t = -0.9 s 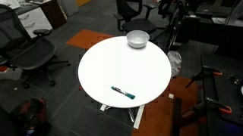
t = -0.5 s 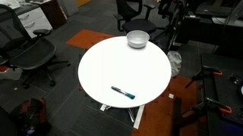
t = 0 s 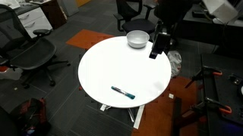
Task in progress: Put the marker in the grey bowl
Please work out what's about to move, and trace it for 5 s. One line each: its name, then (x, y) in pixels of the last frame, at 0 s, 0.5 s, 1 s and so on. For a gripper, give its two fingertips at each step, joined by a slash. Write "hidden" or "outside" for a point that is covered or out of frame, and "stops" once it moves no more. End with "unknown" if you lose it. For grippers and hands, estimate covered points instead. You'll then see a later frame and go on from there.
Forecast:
teal marker: (123, 93) (123, 93) (123, 93) (123, 93) (123, 93) (123, 92) (124, 90) (124, 86) (121, 63) (126, 48) (133, 35)
gripper: (154, 41)/(152, 57) (144, 58)/(140, 72) (140, 71)/(133, 85) (133, 79)/(126, 94) (129, 80)/(122, 94) (127, 80)/(119, 93) (123, 84)/(120, 89) (122, 84)/(120, 86) (118, 61)/(116, 63) (124, 31)/(122, 33) (132, 22)/(130, 23)

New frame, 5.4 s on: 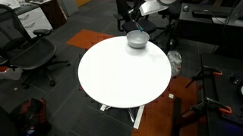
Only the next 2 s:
teal marker: (137, 25) (138, 26) (139, 29) (137, 36) (137, 40)
gripper: (136, 22)/(134, 23) (139, 22)/(137, 23) (139, 28)/(137, 28) (138, 31)/(134, 32) (140, 30)/(129, 31)

